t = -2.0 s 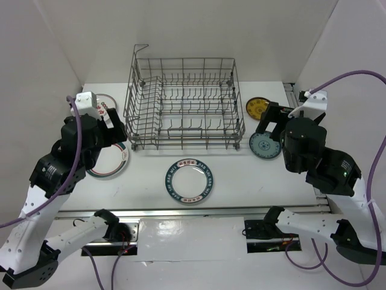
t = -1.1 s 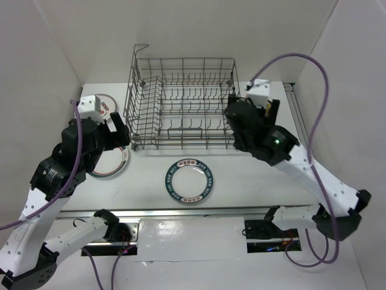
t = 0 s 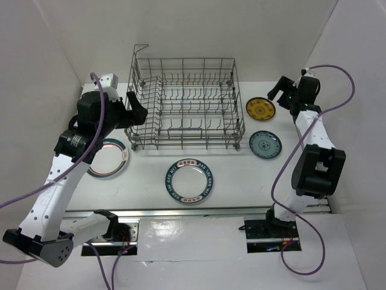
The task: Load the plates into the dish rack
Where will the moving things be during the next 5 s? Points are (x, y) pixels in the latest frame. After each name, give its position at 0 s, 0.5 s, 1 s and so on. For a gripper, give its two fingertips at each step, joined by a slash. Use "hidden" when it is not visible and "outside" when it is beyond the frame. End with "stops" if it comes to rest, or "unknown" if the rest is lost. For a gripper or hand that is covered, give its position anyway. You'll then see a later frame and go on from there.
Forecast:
small yellow plate: (261, 109) (261, 109) (261, 109) (261, 109) (259, 108) (256, 106) (264, 98) (274, 79) (263, 51) hidden hidden
robot's left gripper: (125, 113)/(147, 111) (127, 115)/(148, 115) (130, 117)/(151, 119) stops
robot's right gripper: (269, 94)/(285, 102) (267, 103)/(281, 110) (264, 113)/(277, 120) (267, 110)/(278, 116) (266, 108)/(274, 112) (269, 110)/(269, 110) (272, 105)/(272, 105) (291, 81)/(291, 81) (266, 38)/(266, 38) (239, 56)/(239, 56) (243, 59)/(243, 59)

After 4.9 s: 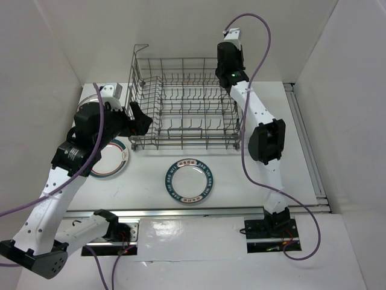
robot's left gripper: (130, 118)/(151, 119) (130, 118)/(151, 119) (130, 118)/(151, 119) (130, 118)/(151, 119) (130, 118)/(151, 119) (131, 118)/(152, 120) (134, 119)/(154, 121) (137, 120)/(157, 124) stops
robot's right gripper: (242, 59)/(242, 59) (243, 60)/(243, 60) (236, 68)/(236, 68) (233, 69)/(233, 69) (221, 76)/(238, 73) (258, 65)/(281, 70) (269, 124)/(289, 136) (266, 146)/(278, 162) (266, 153)/(274, 168) (266, 149)/(273, 164) (267, 150)/(270, 157)

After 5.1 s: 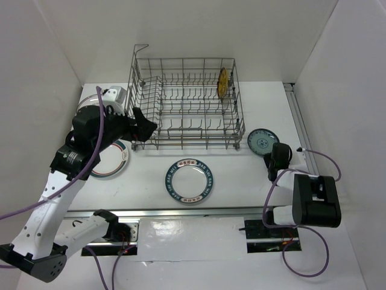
small blue patterned plate: (263, 142) (263, 136) (275, 110) (253, 70) hidden (223, 62) (220, 66) (221, 66) (219, 71) (218, 75) (212, 83)
robot's right gripper: (268, 154)/(269, 157) (270, 153)/(270, 153) (291, 121)/(291, 121) (273, 78)/(273, 78) (222, 64)/(222, 64) (228, 63)/(228, 63) (225, 67)/(225, 67) (227, 67)/(227, 67) (225, 72)/(225, 72) (221, 74)/(223, 75) (210, 77)/(226, 78)

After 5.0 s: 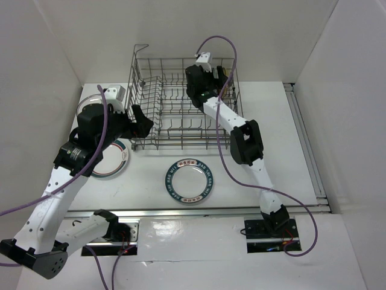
white plate with lettered teal rim: (189, 181) (189, 181) (189, 181) (189, 181) (189, 181) (191, 181) (190, 182) (189, 170) (192, 148) stops
robot's left gripper: (132, 120)/(153, 122) (137, 127)/(157, 129) (142, 165)/(158, 161) (151, 184)/(165, 178) (164, 181)/(175, 178) (170, 182)/(171, 181) (171, 181)/(171, 181) (166, 164)/(166, 164) (168, 143)/(168, 143) stops
robot's right gripper: (210, 77)/(226, 78) (219, 63)/(244, 66) (219, 95)/(247, 92) (200, 112)/(224, 101) (198, 121)/(222, 109) (197, 126)/(220, 114) (189, 124)/(211, 115) (217, 102)/(232, 97) (206, 129)/(213, 118) (205, 134)/(209, 124) (205, 128)/(205, 128)

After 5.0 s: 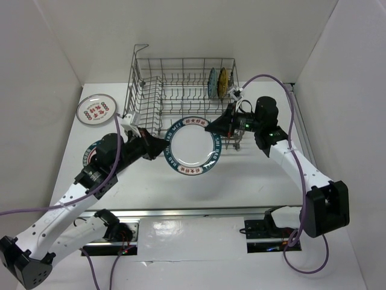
white plate with lettered teal rim: (192, 146) (216, 109) (222, 107) (236, 97) (235, 99) hidden (226, 109) hidden (226, 109) stops
robot's left gripper: (168, 141)/(168, 141) (160, 136)/(175, 139) (163, 145)/(176, 149) (163, 148)/(175, 153) (162, 152)/(175, 156) (156, 155)/(170, 157) (133, 163)/(148, 155) (114, 183)/(124, 166) (117, 190)/(123, 173) (120, 183)/(124, 166) (117, 176)/(118, 158)
robot's right gripper: (205, 128)/(205, 128) (230, 98)/(231, 98) (237, 101)/(238, 101) (256, 90)/(256, 90) (249, 94)/(250, 94) (236, 98)/(237, 98) (217, 98)/(238, 96) (199, 93)/(226, 91) (186, 111)/(213, 106) (184, 116)/(211, 110) (182, 118)/(209, 110)

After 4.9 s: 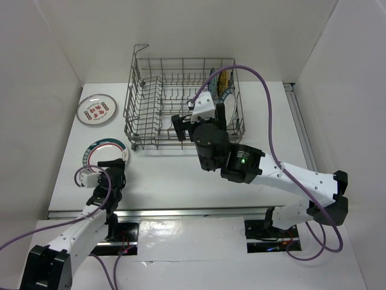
white plate with teal and red rings: (106, 158) (106, 155) (108, 152) (108, 150) (107, 150) (107, 150) (107, 149) (108, 147) (105, 147) (98, 145) (89, 123)
robot's left gripper: (117, 177)/(120, 160) (117, 172)/(118, 157) (118, 171)/(118, 166) (117, 171)/(117, 168) (114, 172)/(114, 166) (112, 172)/(113, 164) (110, 169)/(110, 162) (108, 164)/(108, 162) (98, 162)/(99, 160) (95, 161)/(95, 160) (88, 145)/(89, 143)
robot's right gripper: (182, 117)/(210, 110) (180, 122)/(207, 114) (181, 124)/(208, 115) (182, 124)/(209, 115) (183, 124)/(210, 115) (182, 124)/(209, 115) (182, 126)/(209, 116) stops

